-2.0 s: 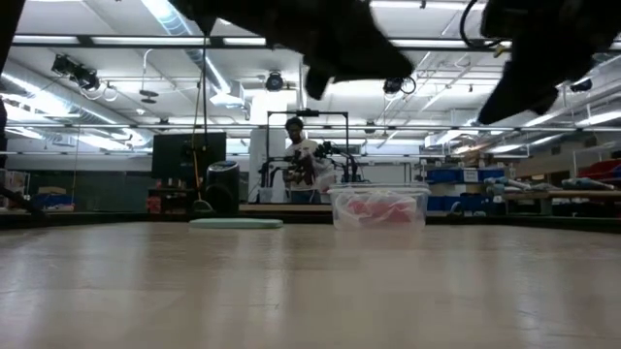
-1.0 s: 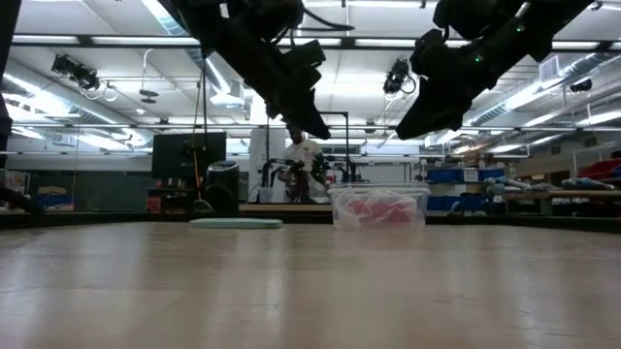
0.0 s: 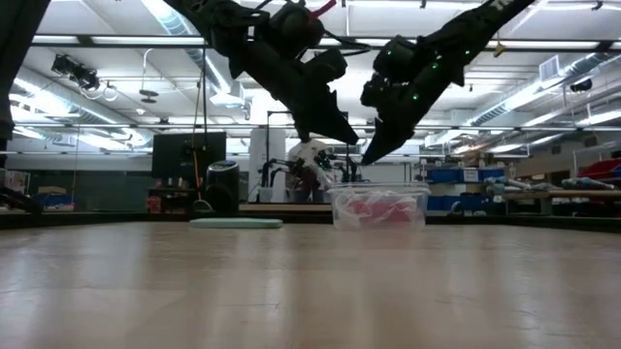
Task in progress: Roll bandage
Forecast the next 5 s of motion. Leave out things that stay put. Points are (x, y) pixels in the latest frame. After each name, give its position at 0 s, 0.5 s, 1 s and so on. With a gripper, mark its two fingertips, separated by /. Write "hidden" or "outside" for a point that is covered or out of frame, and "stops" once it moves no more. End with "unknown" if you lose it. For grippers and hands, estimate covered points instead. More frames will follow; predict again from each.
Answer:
clear zipper bag: (378, 208) (378, 208) (378, 208) (378, 208) (378, 208) (381, 209) (384, 209) (387, 209) (390, 209) (389, 205) (374, 184)
red rolled bandage: (380, 209) (380, 209) (380, 209) (381, 209) (381, 209) (383, 209) (384, 209) (385, 209) (386, 210) (385, 207) (377, 190)
clear plastic container: (378, 206) (378, 206) (378, 206) (378, 206) (378, 206) (381, 206) (384, 206) (387, 206) stops
robot's left gripper: (355, 142)/(356, 141) (350, 160)/(351, 159) (341, 162)/(342, 161) (329, 165)/(331, 164) (326, 169)/(327, 168) (322, 174)/(324, 173) (316, 181)/(318, 180) (315, 182)/(317, 181) (316, 181)/(317, 180) (316, 181)/(317, 180) (326, 170)/(327, 168)
robot's right gripper: (363, 162)/(364, 163) (358, 169)/(356, 168) (350, 173)/(348, 173) (352, 180)/(349, 179) (351, 187)/(347, 185) (351, 189)/(345, 186) (355, 191)/(348, 188) (360, 194)/(353, 192) (354, 192)/(347, 190) (360, 201)/(360, 201) (368, 161)/(368, 161)

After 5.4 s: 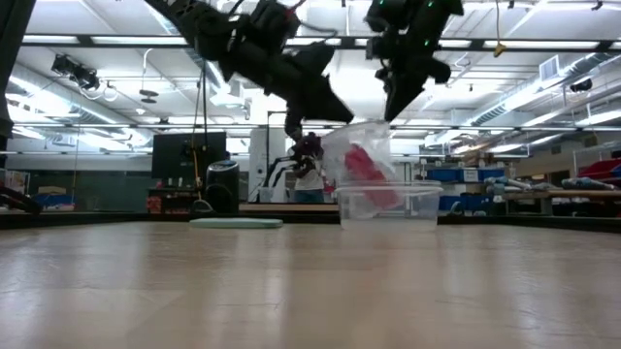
clear zipper bag: (362, 168) (370, 154) (381, 129) (383, 164) (383, 196) (383, 196) (383, 196) (383, 196) (383, 197) (385, 189) (367, 134)
red rolled bandage: (370, 176) (379, 168) (392, 148) (388, 178) (382, 206) (382, 206) (382, 206) (382, 206) (383, 206) (387, 207) (367, 151)
robot's left gripper: (351, 120)/(352, 118) (352, 79)/(357, 76) (351, 83)/(356, 78) (348, 84)/(353, 81) (343, 98)/(347, 96) (365, 107)/(367, 99) (351, 140)/(355, 131) (348, 147)/(351, 137) (349, 144)/(353, 134) (359, 120)/(364, 112) (345, 91)/(351, 86)
robot's right gripper: (386, 118)/(386, 118) (386, 87)/(386, 87) (373, 59)/(373, 59) (372, 51)/(372, 51) (389, 106)/(388, 106) (400, 135)/(402, 139) (407, 156)/(408, 161) (412, 165)/(411, 171) (407, 173)/(407, 173) (408, 155)/(407, 155) (391, 86)/(390, 87)

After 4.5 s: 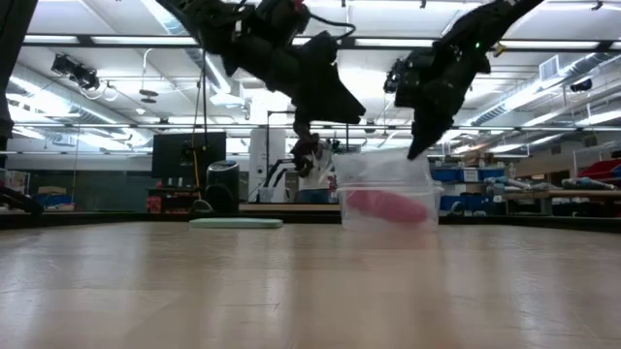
clear zipper bag: (385, 189) (367, 134) (364, 115) (354, 121) (344, 141) (349, 137) (356, 141) (359, 146) (357, 149) (353, 151) (349, 153)
red rolled bandage: (387, 207) (367, 151) (366, 135) (353, 148) (336, 177) (343, 175) (354, 183) (362, 191) (364, 194) (360, 197) (356, 199)
robot's left gripper: (359, 120)/(364, 112) (345, 91)/(351, 86) (352, 83)/(355, 77) (347, 89)/(347, 89) (341, 99)/(341, 99) (351, 88)/(351, 88) (342, 99)/(342, 99) (361, 84)/(364, 77) (372, 78)/(376, 72) (364, 85)/(364, 85) (361, 88)/(361, 88)
robot's right gripper: (408, 155)/(407, 155) (391, 86)/(390, 87) (391, 62)/(390, 64) (397, 60)/(394, 66) (421, 94)/(417, 99) (394, 97)/(392, 101) (394, 99)/(393, 99) (397, 107)/(397, 107) (390, 102)/(390, 102) (387, 96)/(386, 97) (383, 94)/(380, 99)

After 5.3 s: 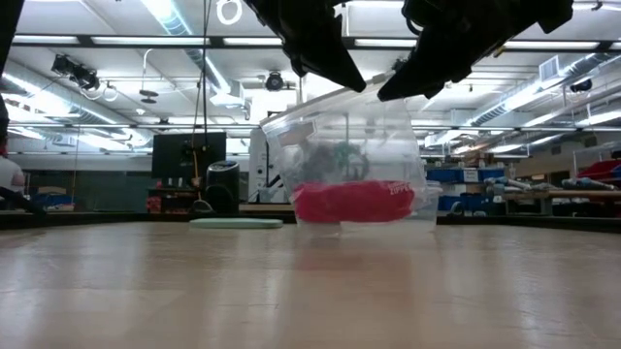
robot's left gripper: (362, 88)/(362, 88) (368, 82)/(370, 78) (374, 76)/(379, 69) (370, 79)/(372, 78) (370, 80)/(370, 80) (374, 75)/(378, 70) (378, 71)/(381, 66) (376, 72)/(377, 71) (354, 93)/(354, 93) (325, 113)/(325, 113) (288, 134)/(288, 133)
robot's right gripper: (380, 94)/(379, 95) (378, 95)/(378, 95) (374, 89)/(374, 89) (372, 82)/(372, 82) (374, 85)/(374, 85) (376, 86)/(376, 86) (373, 82)/(373, 82) (373, 82)/(373, 82) (374, 84)/(374, 84) (376, 82)/(376, 82) (378, 79)/(378, 79)

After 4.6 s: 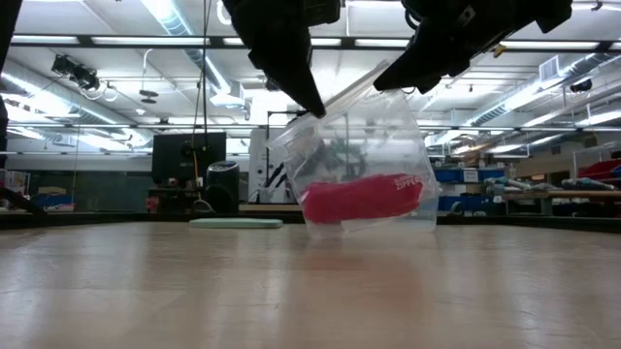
clear zipper bag: (356, 158) (356, 157) (357, 157) (363, 156) (394, 157) (421, 156) (419, 135) (410, 121) (406, 106) (391, 109) (386, 123)
red rolled bandage: (362, 199) (363, 199) (362, 200) (368, 202) (399, 202) (426, 203) (437, 190) (428, 176) (420, 157) (403, 158) (401, 174)
robot's left gripper: (319, 117)/(319, 116) (284, 135)/(283, 135) (278, 138)/(277, 137) (266, 141)/(260, 139) (286, 116)/(282, 115) (362, 69)/(370, 55) (306, 72)/(314, 59) (306, 78)/(311, 64) (294, 100)/(299, 90) (303, 85)/(308, 75) (302, 86)/(303, 84)
robot's right gripper: (376, 82)/(376, 82) (378, 79)/(378, 79) (379, 77)/(379, 77) (385, 86)/(385, 86) (412, 85)/(412, 85) (447, 80)/(447, 80) (444, 49)/(444, 49) (438, 35)/(438, 35) (431, 19)/(431, 19) (421, 21)/(421, 21) (411, 32)/(410, 32)

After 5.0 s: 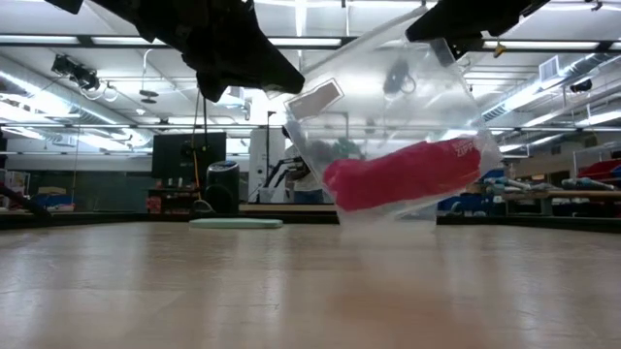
clear zipper bag: (386, 123) (365, 137) (360, 149) (362, 154) (362, 155) (362, 157) (357, 154) (354, 144) (363, 156) (372, 165) (373, 165)
red rolled bandage: (401, 174) (359, 189) (348, 197) (351, 201) (349, 205) (347, 209) (339, 202) (328, 188) (354, 205) (370, 213) (370, 213)
robot's left gripper: (302, 86)/(303, 84) (301, 82)/(302, 80) (312, 79)/(313, 78) (313, 83)/(313, 81) (311, 83)/(312, 81) (311, 86)/(312, 84) (325, 74)/(326, 72) (338, 57)/(339, 54) (339, 83)/(340, 80) (343, 92)/(344, 90) (343, 94)/(344, 92)
robot's right gripper: (411, 32)/(410, 32) (420, 25)/(412, 37) (406, 20)/(394, 32) (367, 49)/(353, 57) (361, 83)/(346, 88) (378, 83)/(358, 88) (388, 108)/(364, 100) (402, 116)/(375, 106) (385, 127)/(365, 120) (359, 116)/(354, 124) (357, 117)/(350, 122)

